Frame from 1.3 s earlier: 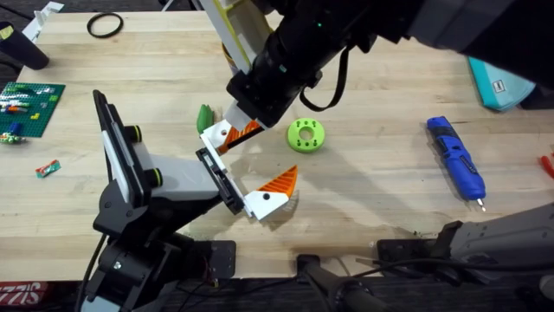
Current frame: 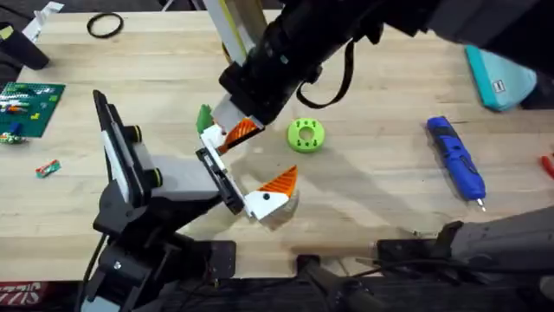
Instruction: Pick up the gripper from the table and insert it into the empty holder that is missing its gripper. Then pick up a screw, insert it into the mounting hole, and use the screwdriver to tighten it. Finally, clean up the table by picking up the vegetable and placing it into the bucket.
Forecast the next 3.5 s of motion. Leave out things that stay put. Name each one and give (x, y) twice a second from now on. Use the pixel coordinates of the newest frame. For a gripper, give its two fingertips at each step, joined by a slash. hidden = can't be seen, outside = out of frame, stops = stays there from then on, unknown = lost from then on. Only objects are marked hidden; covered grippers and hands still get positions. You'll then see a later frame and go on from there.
right gripper: (220, 124)/(231, 132) (221, 124)/(231, 132) (217, 132)/(228, 138) (216, 130)/(227, 136) (211, 128)/(223, 135) (212, 129)/(224, 136) (211, 133)/(222, 139) (207, 138)/(220, 143)

